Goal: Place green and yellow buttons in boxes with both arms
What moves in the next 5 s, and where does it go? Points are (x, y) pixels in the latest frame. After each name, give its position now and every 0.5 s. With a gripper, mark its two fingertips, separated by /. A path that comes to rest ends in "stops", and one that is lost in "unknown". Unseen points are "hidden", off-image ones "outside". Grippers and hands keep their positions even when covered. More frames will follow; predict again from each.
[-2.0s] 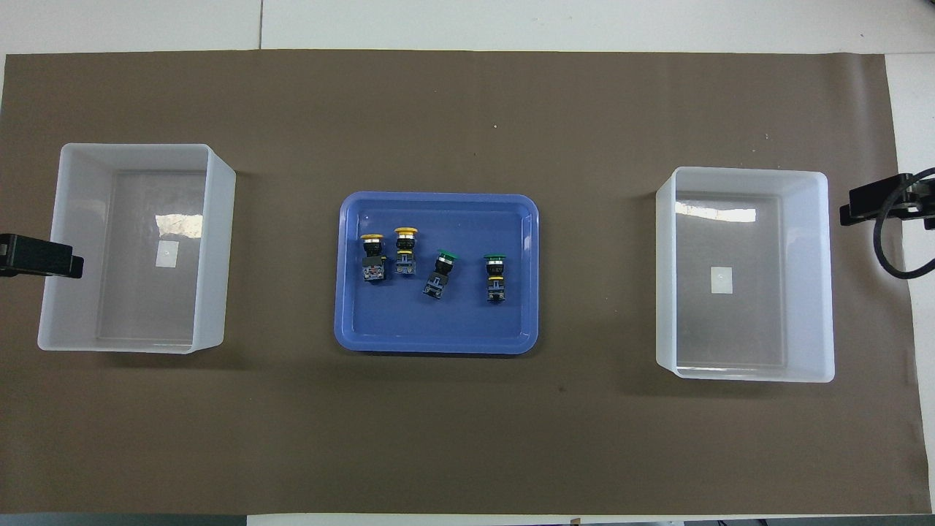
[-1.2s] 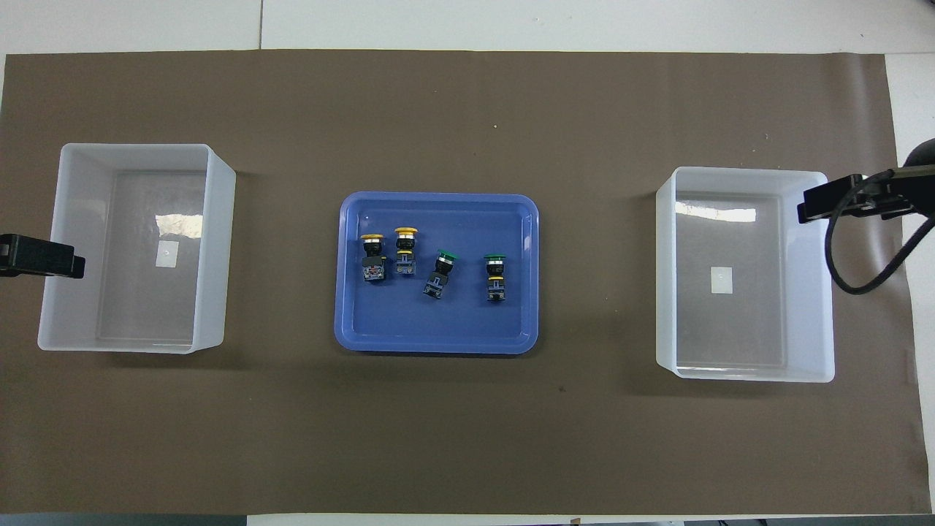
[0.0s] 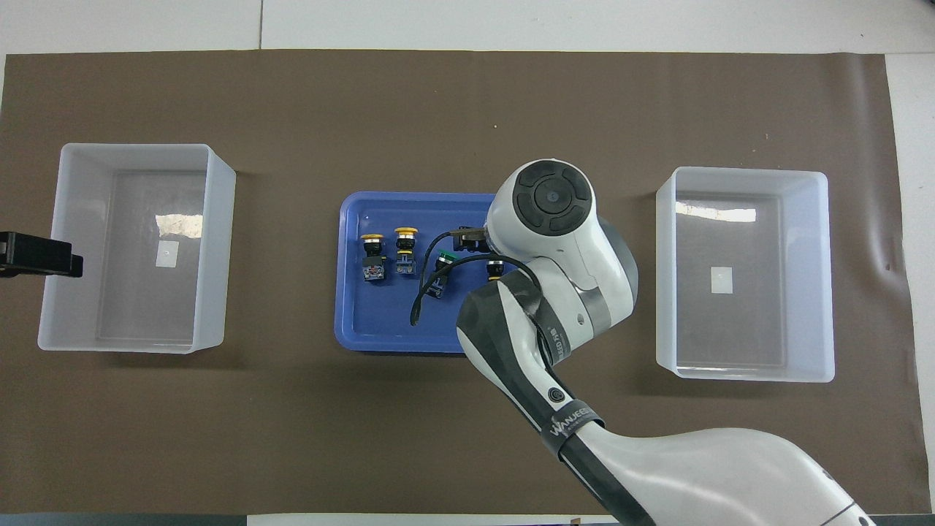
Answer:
green button: (495, 279) hidden hidden hidden (685, 215) (742, 241) (735, 269) (727, 284) stops
robot's left gripper: (79, 264)/outside (208, 249)/(137, 252) (215, 243)/(146, 247) (252, 238)/(185, 239) (362, 228)/(314, 229) (374, 229)/(339, 229) (375, 243)/(338, 243) (382, 246)/(346, 247) (385, 253)/(349, 254) (390, 259)/(356, 260) (384, 262)/(363, 262)
robot's right gripper: (525, 249)/(472, 249) (518, 269)/(472, 272) (511, 275)/(484, 276) (521, 255)/(502, 255) (712, 216)/(691, 217) (748, 251)/(730, 252) (741, 282)/(723, 283) (768, 271)/(716, 275) (788, 239)/(727, 249) (851, 232)/(779, 244) (846, 234)/(775, 245)

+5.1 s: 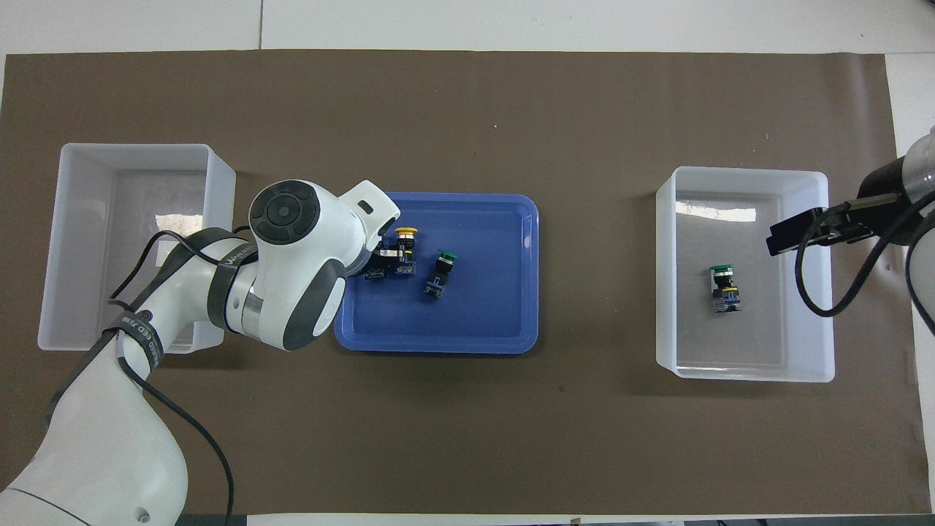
yellow button: (373, 257) (262, 235) (131, 228) (159, 254) (171, 259) stops
green button: (440, 275) (440, 275) (440, 275) hidden hidden hidden hidden hidden hidden (719, 228) (752, 261)
robot's left gripper: (384, 259)/(362, 260) (255, 220)/(227, 224) (139, 241)/(115, 242) (159, 251)/(113, 252) (143, 231)/(83, 227) (148, 232)/(88, 227) (148, 232)/(88, 227) (148, 232)/(88, 227) (173, 228)/(113, 224) (381, 232)/(322, 234) (432, 257)/(380, 257)
robot's right gripper: (844, 234)/(773, 246) (828, 224)/(757, 236) (573, 235)/(506, 234) (463, 257)/(408, 255) (462, 264)/(422, 262) (463, 266)/(426, 265) (462, 272)/(430, 271) (454, 269)/(437, 268) (560, 214)/(539, 214) (749, 225)/(728, 228) (747, 270)/(730, 273)

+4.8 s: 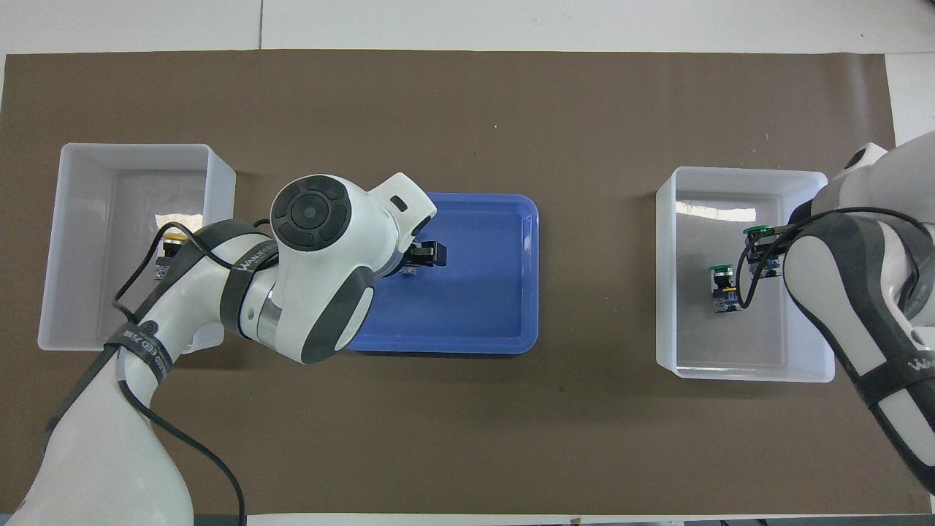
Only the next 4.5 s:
yellow button: (406, 251) hidden hidden (351, 210) (187, 185) (131, 255) (133, 281) stops
green button: (763, 251) (741, 272) (750, 272) stops
robot's left gripper: (427, 256)/(372, 255) (430, 257)/(380, 256) (417, 257)/(393, 256) (382, 227)/(362, 229) (136, 201)/(114, 202) (133, 262)/(114, 262) (142, 287)/(124, 289) (116, 268)/(59, 272) (40, 221)/outside (77, 276)/outside
robot's right gripper: (767, 250)/(748, 252) (758, 268)/(731, 271) (862, 220)/(794, 230) (923, 231)/(847, 240) (920, 235)/(843, 240) (910, 236)/(835, 239) (924, 236)/(848, 238) stops

